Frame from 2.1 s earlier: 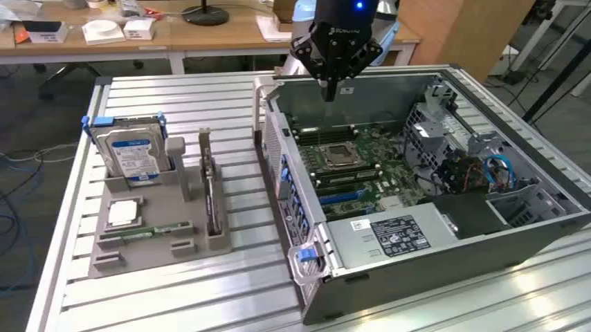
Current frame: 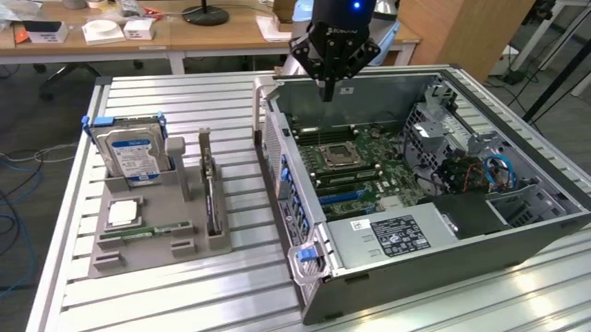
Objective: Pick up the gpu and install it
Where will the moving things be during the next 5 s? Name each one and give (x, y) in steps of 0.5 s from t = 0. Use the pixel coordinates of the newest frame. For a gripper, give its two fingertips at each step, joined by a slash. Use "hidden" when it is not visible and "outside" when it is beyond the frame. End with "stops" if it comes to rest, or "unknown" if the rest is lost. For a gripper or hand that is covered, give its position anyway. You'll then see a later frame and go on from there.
gripper: (324, 98)/(324, 98) (319, 99)/(318, 99) (315, 99)/(315, 99) (311, 100)/(311, 100) (307, 101)/(307, 101) (303, 102)/(303, 102) (299, 102)/(299, 102) (295, 103)/(295, 103) (291, 103)/(291, 103) (287, 104)/(287, 104) (282, 104)/(282, 104)

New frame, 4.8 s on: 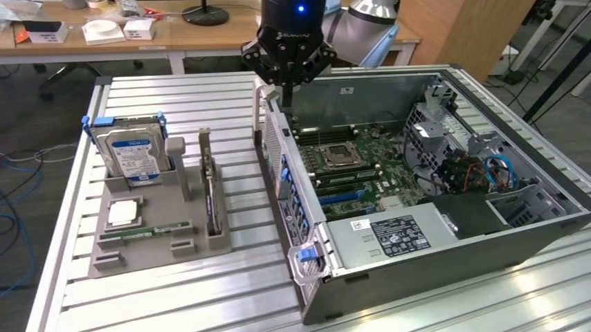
gripper: (284, 104)/(284, 104) (279, 104)/(279, 104) (274, 104)/(274, 104) (270, 104)/(269, 104) (265, 104)/(265, 104) (261, 105)/(260, 105) (256, 105)/(256, 105) (252, 105)/(252, 105) (248, 106)/(247, 106) (243, 106)/(243, 106) (239, 106)/(238, 106)

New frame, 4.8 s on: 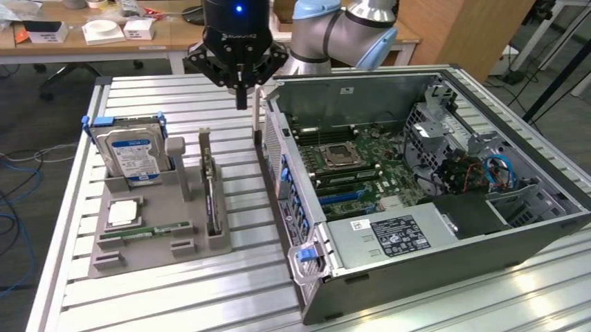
gripper: (241, 106)/(240, 106) (236, 107)/(236, 107) (231, 107)/(231, 107) (227, 107)/(227, 107) (224, 108)/(223, 108) (220, 108)/(219, 108) (216, 109)/(215, 109) (212, 109)/(211, 109) (208, 109)/(207, 109) stops

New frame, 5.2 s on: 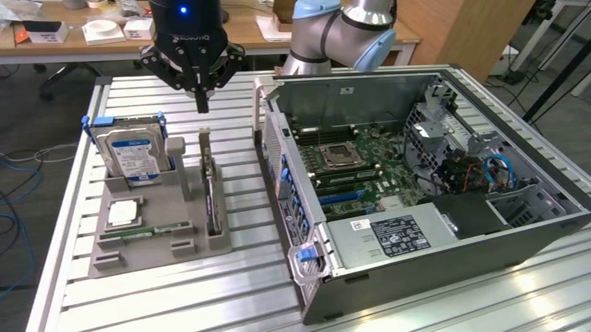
gripper: (203, 110)/(203, 110) (203, 110)/(203, 110) (203, 110)/(202, 110) (209, 109)/(197, 110) (216, 108)/(190, 110) (218, 108)/(187, 109) (218, 109)/(187, 110) (218, 111)/(188, 112) (219, 113)/(188, 115) (219, 116)/(188, 117) (220, 119)/(188, 121)

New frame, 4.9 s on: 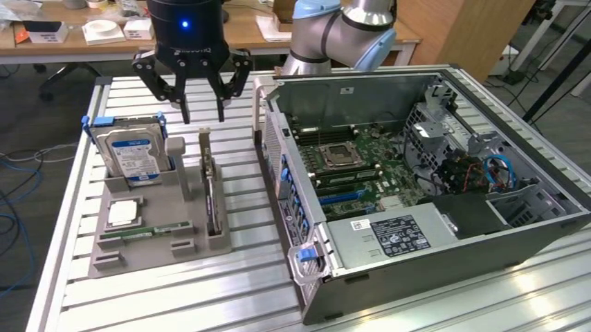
gripper: (220, 118)/(188, 120) (220, 121)/(189, 123) (220, 124)/(189, 126) (221, 127)/(189, 129) (221, 130)/(190, 132) (222, 133)/(190, 135) (222, 136)/(191, 138) (223, 139)/(192, 141) (224, 142)/(192, 144) (224, 145)/(193, 147) (224, 147)/(193, 150)

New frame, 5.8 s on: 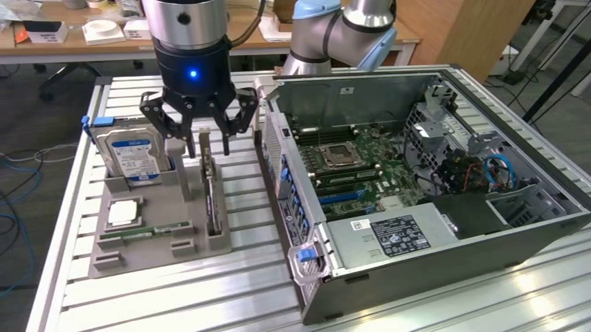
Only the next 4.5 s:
gripper: (225, 152)/(194, 154) (225, 154)/(194, 156) (225, 157)/(195, 159) (226, 160)/(195, 162) (226, 162)/(196, 164) (226, 165)/(196, 167) (226, 168)/(197, 170) (227, 171)/(197, 173) (227, 174)/(198, 176) (227, 177)/(198, 179)

